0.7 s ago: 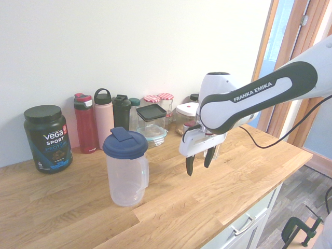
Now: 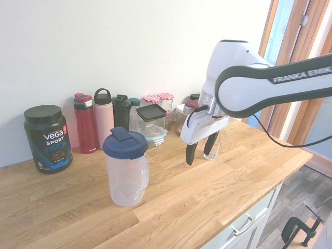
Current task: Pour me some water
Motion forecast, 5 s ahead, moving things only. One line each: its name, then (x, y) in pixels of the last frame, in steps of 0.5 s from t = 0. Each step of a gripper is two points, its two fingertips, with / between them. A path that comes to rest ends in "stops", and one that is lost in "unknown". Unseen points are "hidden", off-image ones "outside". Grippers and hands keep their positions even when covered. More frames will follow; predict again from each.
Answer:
clear pitcher with blue lid: (126, 167) (126, 167) (126, 167) (126, 166) (126, 164) (126, 163) (140, 154) (185, 138) (234, 128) (258, 114) (253, 102)
white gripper with black fingers: (190, 165)/(206, 155) (168, 170)/(187, 159) (147, 175)/(168, 163) (127, 179)/(150, 166) (131, 176)/(149, 165) (135, 173)/(146, 165) (154, 161)/(160, 157) (202, 140)/(205, 137) (252, 126)/(253, 124) (278, 111)/(277, 109) (271, 96)/(269, 94)

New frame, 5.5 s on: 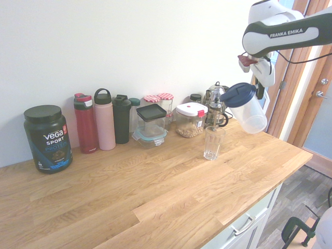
clear pitcher with blue lid: (245, 107) (243, 114) (241, 114) (242, 112) (244, 110) (250, 114) (248, 129) (216, 138) (167, 145) (142, 159) (132, 167)
white gripper with black fingers: (260, 99)/(258, 96) (257, 106)/(255, 104) (254, 108)/(252, 105) (257, 105)/(255, 102) (260, 102)/(258, 99) (266, 107)/(264, 105) (267, 124)/(265, 121) (234, 137)/(234, 134) (181, 147)/(185, 144) (154, 163)/(160, 160) (146, 172)/(151, 169)

